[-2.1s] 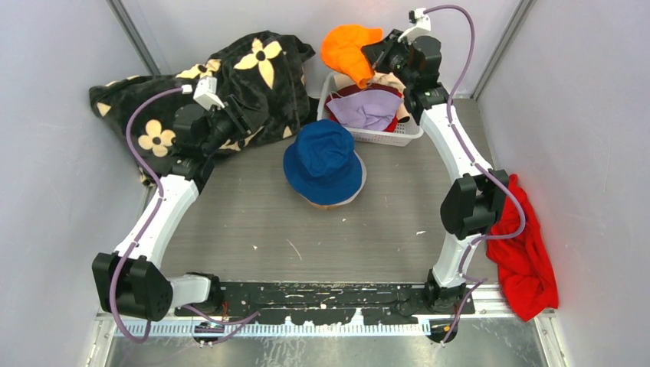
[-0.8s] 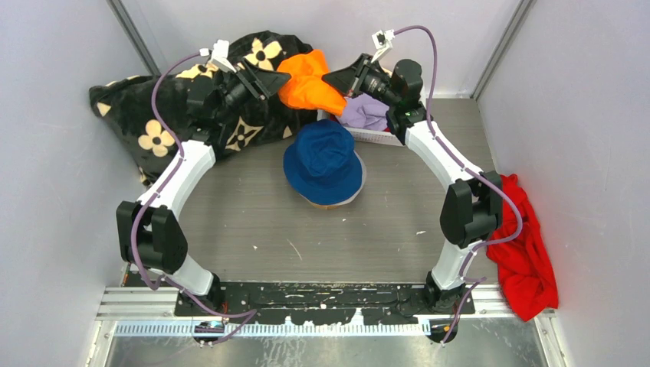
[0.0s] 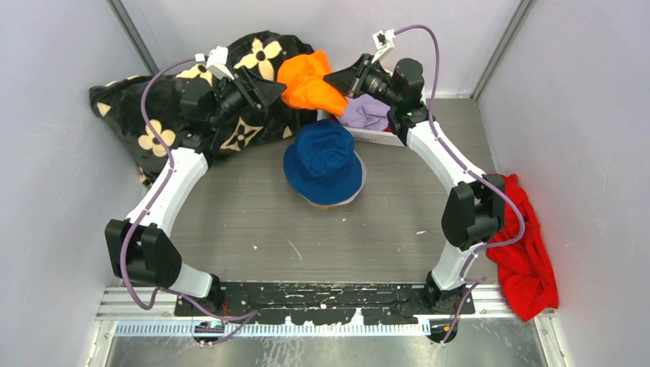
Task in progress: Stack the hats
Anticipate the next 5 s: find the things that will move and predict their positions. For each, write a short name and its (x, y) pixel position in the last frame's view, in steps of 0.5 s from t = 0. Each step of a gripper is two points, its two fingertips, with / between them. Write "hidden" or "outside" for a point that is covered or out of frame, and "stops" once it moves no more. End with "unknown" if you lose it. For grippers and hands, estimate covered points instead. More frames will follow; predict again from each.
orange bucket hat: (310, 82) (308, 81) (309, 85) (288, 96) (297, 93) (303, 95) (311, 93) (317, 110) (320, 130) (315, 140) (310, 144)
robot's left gripper: (274, 88)/(285, 85) (282, 92)/(291, 89) (287, 87)/(287, 87) (277, 72)/(277, 72) (281, 65)/(282, 65) (287, 69)/(287, 69) (313, 66)/(313, 66) (346, 99)/(346, 99) (312, 112)/(312, 112) (299, 123)/(299, 123) (288, 134)/(288, 134)
robot's right gripper: (325, 77)/(325, 77) (322, 77)/(322, 77) (323, 80)/(324, 80) (321, 86)/(329, 83) (326, 94)/(337, 91) (328, 106)/(336, 104) (327, 126)/(336, 123) (346, 122)/(359, 118) (354, 129)/(369, 127) (344, 134)/(356, 134) (338, 138)/(348, 139)

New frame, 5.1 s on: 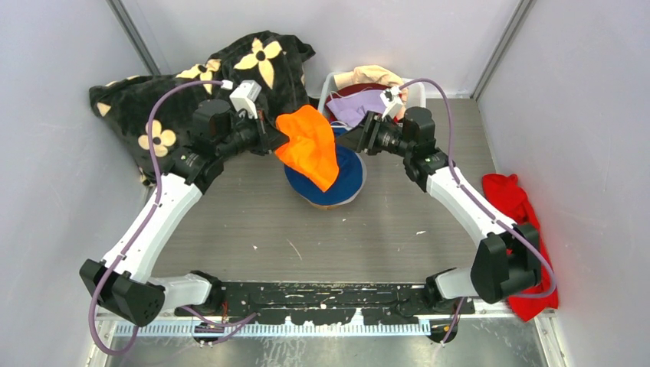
orange bucket hat: (309, 145) (308, 145) (308, 145) (300, 131) (284, 123) (286, 125) (303, 134) (320, 143) (326, 149) (327, 155) (327, 155)
robot's left gripper: (288, 137)/(288, 137) (287, 139)/(287, 139) (287, 139)/(287, 139) (281, 117)/(281, 117) (259, 103)/(259, 103) (267, 108)/(267, 108) (289, 113)/(298, 115) (290, 112)/(303, 115) (295, 119)/(308, 122) (271, 143)/(286, 143) (272, 151)/(282, 147)
robot's right gripper: (336, 140)/(345, 140) (329, 138)/(336, 139) (329, 137)/(330, 137) (329, 114)/(329, 114) (306, 114)/(306, 114) (314, 110)/(314, 110) (354, 116)/(354, 117) (361, 141)/(361, 141) (366, 154)/(366, 154) (366, 169)/(366, 169) (364, 167)/(364, 167)

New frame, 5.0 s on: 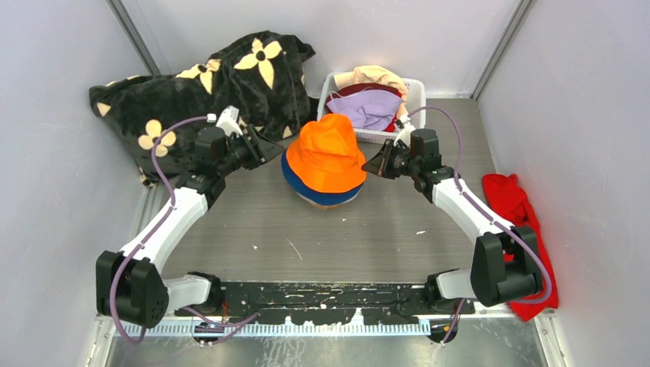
robot's left gripper: (274, 152)/(283, 147) (288, 157)/(295, 152) (288, 163)/(295, 158) (288, 163)/(294, 158) (290, 162)/(296, 157) (291, 161)/(291, 161) (289, 177)/(289, 177) (288, 173)/(290, 173) (258, 148)/(270, 144) (258, 128)/(270, 124) (260, 132)/(272, 127)
robot's right gripper: (364, 167)/(364, 167) (363, 167)/(364, 167) (363, 167)/(364, 167) (363, 167)/(363, 167) (363, 167)/(363, 167) (363, 167)/(363, 167) (363, 168)/(364, 168) (363, 167)/(364, 167) (371, 99)/(388, 103) (364, 99)/(380, 101) (362, 117)/(377, 119)

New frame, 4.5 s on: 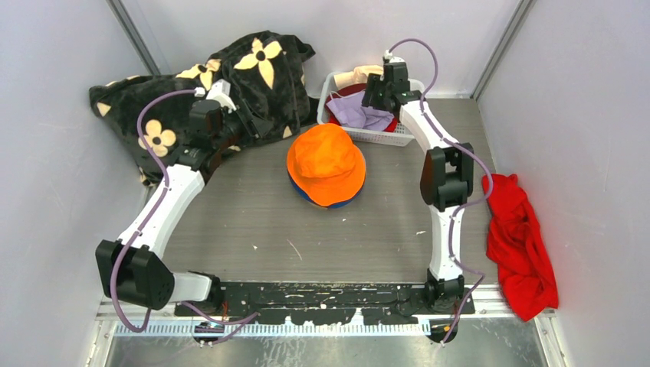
lavender bucket hat: (363, 111) (361, 110) (360, 110) (371, 102) (387, 95) (383, 82) (377, 92) (367, 108) (361, 116) (359, 115) (359, 99)
robot's left gripper: (258, 129)/(270, 124) (260, 132)/(272, 127) (261, 133)/(273, 128) (262, 132)/(273, 127) (264, 126)/(275, 121) (267, 114)/(277, 111) (281, 104)/(290, 102) (305, 103)/(311, 102) (326, 99)/(331, 99) (328, 95)/(332, 95) (323, 110)/(327, 108)
robot's right gripper: (364, 101)/(380, 104) (362, 117)/(376, 120) (372, 121)/(372, 121) (390, 65)/(390, 65) (392, 63)/(392, 63) (400, 45)/(400, 45) (390, 59)/(390, 59) (373, 76)/(373, 76) (368, 80)/(368, 80) (365, 81)/(366, 81) (366, 62)/(366, 62)

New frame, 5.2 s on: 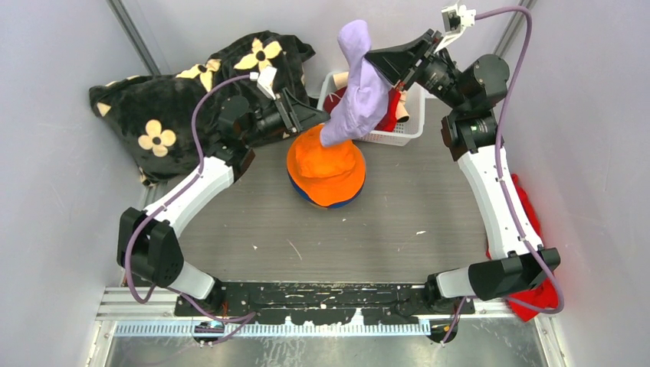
lavender bucket hat: (359, 89) (359, 89) (358, 90) (356, 100) (364, 115) (367, 131) (341, 138) (318, 144) (325, 155) stops
robot's left gripper: (325, 117)/(330, 114) (332, 117)/(335, 114) (335, 117)/(336, 116) (323, 116)/(323, 116) (336, 129)/(336, 129) (332, 150)/(332, 150) (309, 146)/(309, 146) (277, 144)/(277, 144) (287, 152)/(287, 152) (281, 150)/(281, 150) (291, 150)/(291, 150)
robot's right gripper: (367, 53)/(367, 53) (366, 50)/(366, 50) (366, 49)/(366, 49) (373, 61)/(373, 61) (385, 81)/(385, 80) (384, 97)/(384, 97) (364, 105)/(364, 105) (332, 107)/(332, 107) (328, 104)/(339, 101) (355, 99)/(371, 97) (350, 118)/(366, 117)

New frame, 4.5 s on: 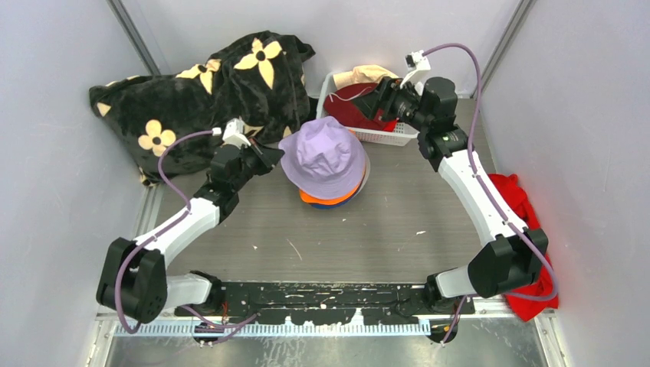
maroon hat: (362, 106) (362, 106) (362, 106) (362, 106) (362, 106) (362, 106) (362, 106) (374, 107) (391, 108) (409, 96) (405, 75)
white plastic basket: (371, 109) (371, 109) (371, 109) (371, 109) (371, 109) (371, 109) (371, 109) (383, 110) (401, 112) (412, 113) (412, 113)
cream hat: (376, 86) (376, 86) (376, 86) (376, 86) (376, 86) (376, 86) (376, 86) (388, 87) (404, 89) (415, 91) (415, 92)
bright red hat: (368, 114) hidden hidden hidden hidden (368, 114) (368, 114) (380, 114) (396, 116) (407, 117) (407, 117)
robot's left gripper: (281, 151)/(281, 151) (291, 148)/(291, 148) (295, 134)/(295, 134) (297, 142)/(297, 142) (273, 123)/(280, 119) (265, 105)/(275, 101) (269, 113)/(279, 110) (271, 117)/(282, 114) (274, 118)/(284, 115) (276, 118)/(285, 115) (278, 113)/(288, 110)
robot's right gripper: (354, 100)/(370, 98) (350, 120)/(365, 119) (350, 145)/(364, 145) (349, 144)/(364, 145) (362, 98)/(381, 100) (371, 95)/(389, 99) (374, 101)/(391, 105) (384, 112)/(401, 118) (424, 120)/(425, 120) (431, 89)/(432, 89) (425, 64)/(425, 64)

